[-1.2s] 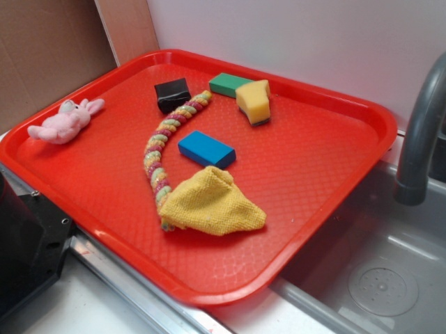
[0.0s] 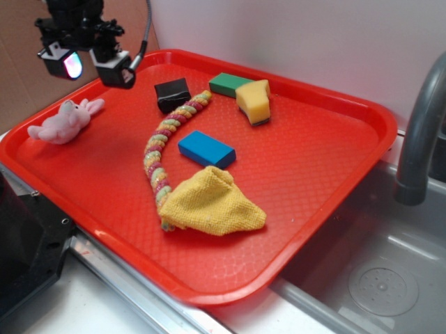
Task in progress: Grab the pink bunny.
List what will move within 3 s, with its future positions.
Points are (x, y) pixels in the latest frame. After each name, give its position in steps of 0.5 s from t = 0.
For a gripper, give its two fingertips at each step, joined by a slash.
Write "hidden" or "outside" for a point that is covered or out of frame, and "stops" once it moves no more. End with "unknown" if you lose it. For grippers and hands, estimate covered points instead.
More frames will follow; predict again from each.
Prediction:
pink plush bunny: (66, 122) (66, 122) (67, 122) (67, 121) (66, 101) (62, 47) (57, 1)
robot's right gripper: (77, 78)/(120, 83) (31, 93)/(75, 98) (26, 112)/(67, 119) (50, 137)/(85, 145) (66, 135)/(91, 141) (62, 70)/(83, 75) (54, 9)/(76, 14)

